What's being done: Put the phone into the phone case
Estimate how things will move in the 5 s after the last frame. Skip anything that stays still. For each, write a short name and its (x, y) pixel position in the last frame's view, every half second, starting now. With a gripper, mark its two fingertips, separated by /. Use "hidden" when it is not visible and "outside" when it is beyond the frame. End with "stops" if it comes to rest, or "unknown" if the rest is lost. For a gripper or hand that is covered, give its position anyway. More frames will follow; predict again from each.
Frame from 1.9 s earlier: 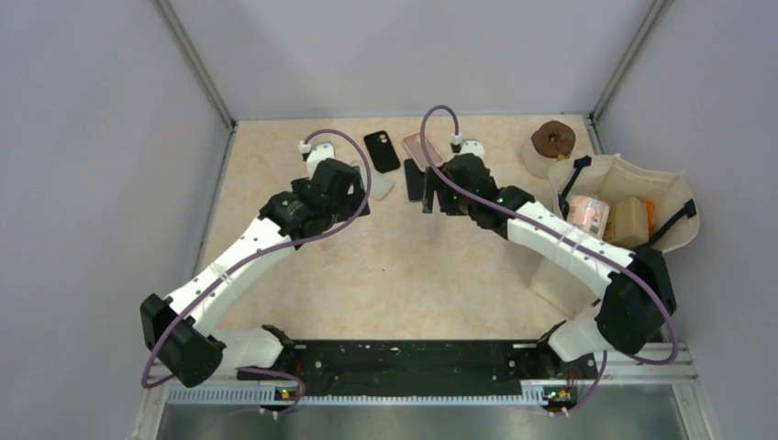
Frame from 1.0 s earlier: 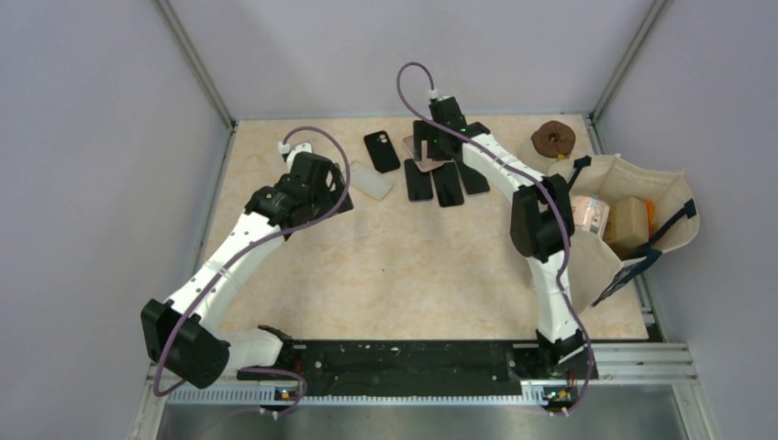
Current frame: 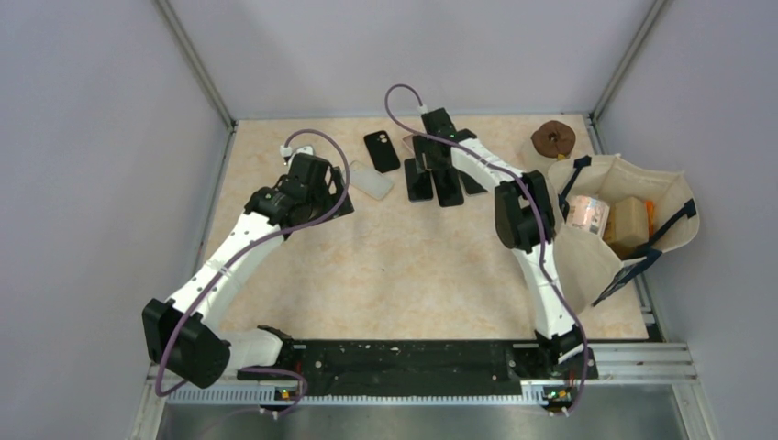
pink phone case: (422, 152) (423, 151) (423, 151) (424, 152) (417, 170) (406, 210) (397, 245) stops
robot's left gripper: (314, 218)/(347, 206) (314, 220)/(348, 209) (314, 221)/(347, 210) (312, 222)/(346, 212) (309, 226)/(341, 213) (305, 225)/(336, 211) (315, 224)/(341, 208) (334, 211)/(357, 196) stops
robot's right gripper: (422, 170)/(444, 165) (413, 160)/(432, 153) (412, 166)/(421, 163) (415, 165)/(415, 165) (405, 168)/(406, 168) (388, 237)/(388, 237) (375, 243)/(404, 238) (456, 169)/(484, 175) (460, 174)/(488, 177) (459, 180)/(488, 181) (461, 182)/(483, 183)

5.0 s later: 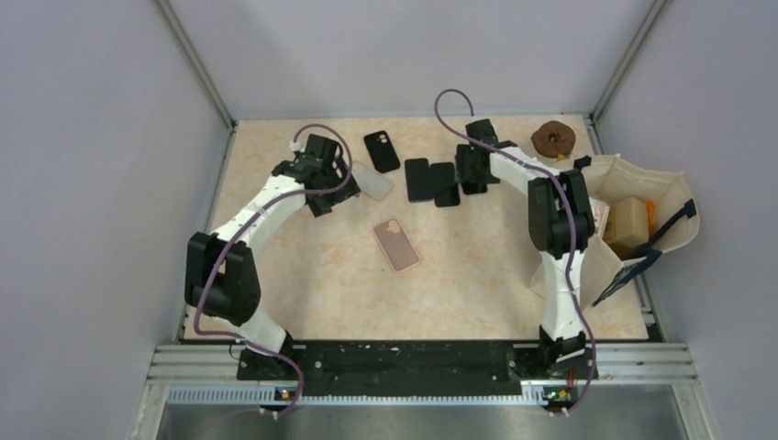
black phone: (472, 173) (479, 211) (469, 231) (460, 250) (456, 259) (456, 259) (456, 260) (458, 259) (451, 257) (432, 251) (430, 235)
robot's left gripper: (331, 210)/(356, 195) (352, 228)/(376, 215) (402, 248)/(423, 237) (425, 247)/(444, 236) (428, 247)/(444, 239) (437, 236)/(451, 229) (435, 244)/(448, 238) (445, 245)/(448, 243) (443, 239)/(445, 238) (421, 234)/(422, 233) (419, 217)/(419, 216)
robot's right gripper: (461, 183)/(483, 183) (467, 218)/(490, 222) (455, 265)/(478, 271) (447, 265)/(469, 271) (446, 265)/(467, 271) (446, 266)/(467, 272) (446, 266)/(467, 272) (447, 266)/(468, 272) (441, 261)/(469, 266) (431, 251)/(456, 254) (423, 239)/(435, 242)

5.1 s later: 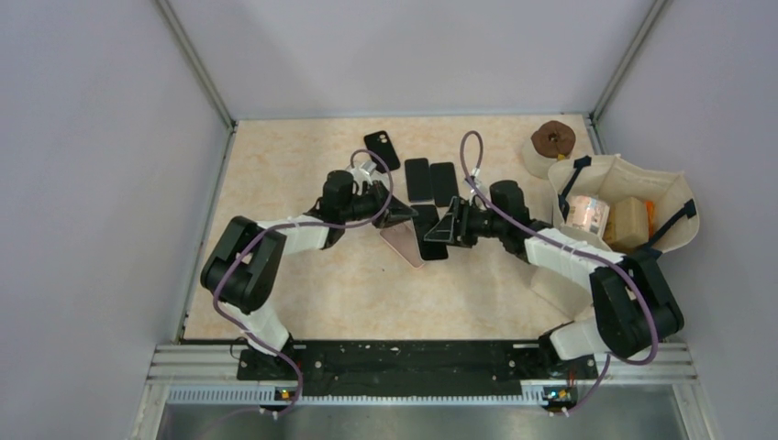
pink phone case: (406, 243) (406, 243) (406, 243) (406, 243) (407, 243) (407, 243) (401, 259) stops
black phone: (429, 232) (419, 222) (420, 217) (433, 213) (445, 221) (447, 222) (434, 225) (424, 242) (408, 252) (407, 259) (404, 261)
robot's left gripper: (417, 215)/(418, 213) (415, 202)/(415, 201) (411, 215)/(415, 208) (383, 226)/(388, 222) (385, 243)/(391, 239) (384, 242)/(387, 241) (387, 244)/(387, 244) (377, 251)/(386, 250) (374, 274)/(374, 274) (384, 276)/(384, 276) (387, 279)/(387, 279)
robot's right gripper: (424, 237)/(434, 240) (421, 229)/(423, 231) (421, 219)/(421, 219) (434, 215)/(435, 216) (448, 223)/(449, 223) (449, 225)/(450, 225) (435, 228)/(435, 228) (425, 244)/(426, 244) (409, 254)/(410, 254) (407, 261)/(408, 262) (406, 264)/(407, 264)

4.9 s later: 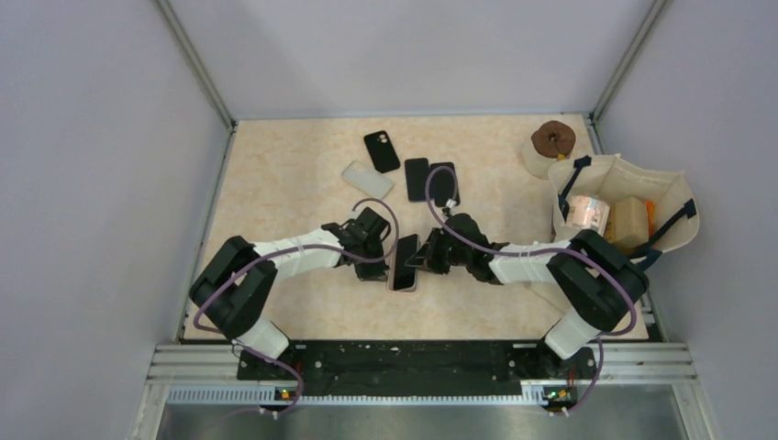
robot's left gripper: (386, 279)/(386, 279) (387, 279)/(387, 279) (388, 279)/(388, 279) (389, 280)/(389, 280) (390, 280)/(390, 280) (390, 280)/(390, 280) (390, 279)/(390, 279) (384, 257)/(384, 257) (390, 248)/(393, 247) (388, 254)/(391, 253) (386, 256)/(389, 255)
robot's right gripper: (407, 264)/(408, 264) (404, 264)/(405, 264) (405, 265)/(414, 268) (410, 263)/(423, 265) (416, 277)/(422, 277) (419, 278)/(420, 278) (419, 280)/(420, 280) (413, 277)/(423, 277) (418, 247)/(435, 249) (416, 254)/(426, 255) (415, 257)/(423, 258)

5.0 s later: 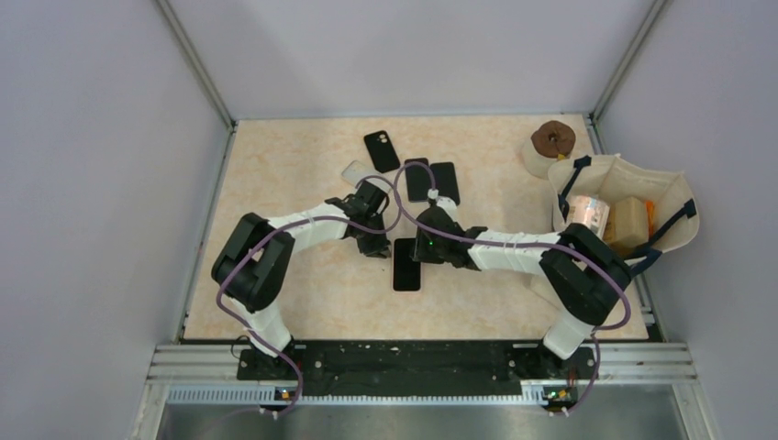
pink phone case: (406, 264) (406, 264) (406, 264) (406, 264) (406, 264) (406, 264) (407, 265) (410, 267) (413, 280) stops
black phone: (406, 264) (406, 264) (406, 264) (406, 264) (406, 264) (406, 264) (407, 265) (410, 267) (413, 280) stops
robot's left gripper: (386, 256)/(389, 255) (386, 259)/(390, 258) (386, 267)/(391, 265) (381, 263)/(386, 262) (379, 261)/(385, 259) (392, 298)/(394, 297) (396, 299)/(398, 298) (386, 292)/(389, 291) (377, 269)/(380, 267) (380, 278)/(387, 276) (385, 288)/(392, 286)
robot's right gripper: (415, 257)/(423, 258) (414, 271)/(427, 273) (414, 284)/(422, 285) (415, 286)/(422, 286) (424, 272)/(443, 273) (411, 224)/(424, 225) (400, 233)/(412, 232) (412, 244)/(424, 243) (434, 277)/(449, 278) (444, 275)/(456, 275) (441, 276)/(446, 276)

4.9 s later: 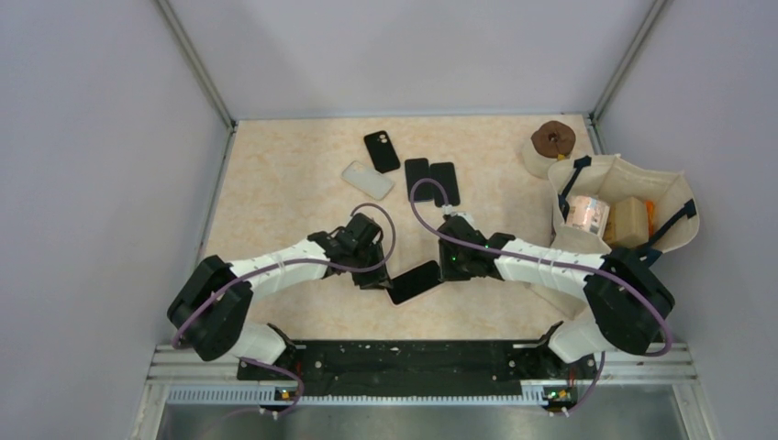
robot's left gripper: (385, 287)/(392, 285) (384, 291)/(391, 289) (385, 288)/(393, 286) (387, 283)/(394, 281) (386, 276)/(393, 275) (382, 272)/(390, 271) (380, 264)/(389, 263) (390, 267)/(400, 267) (399, 264)/(418, 270) (391, 264)/(414, 271) (387, 261)/(417, 269)
robot's right gripper: (440, 276)/(446, 276) (442, 278)/(444, 278) (442, 279)/(444, 279) (430, 279)/(435, 279) (440, 268)/(449, 268) (433, 267)/(441, 267) (433, 268)/(440, 268) (437, 271)/(455, 271) (446, 288)/(456, 289) (435, 280)/(441, 281) (430, 252)/(449, 256)

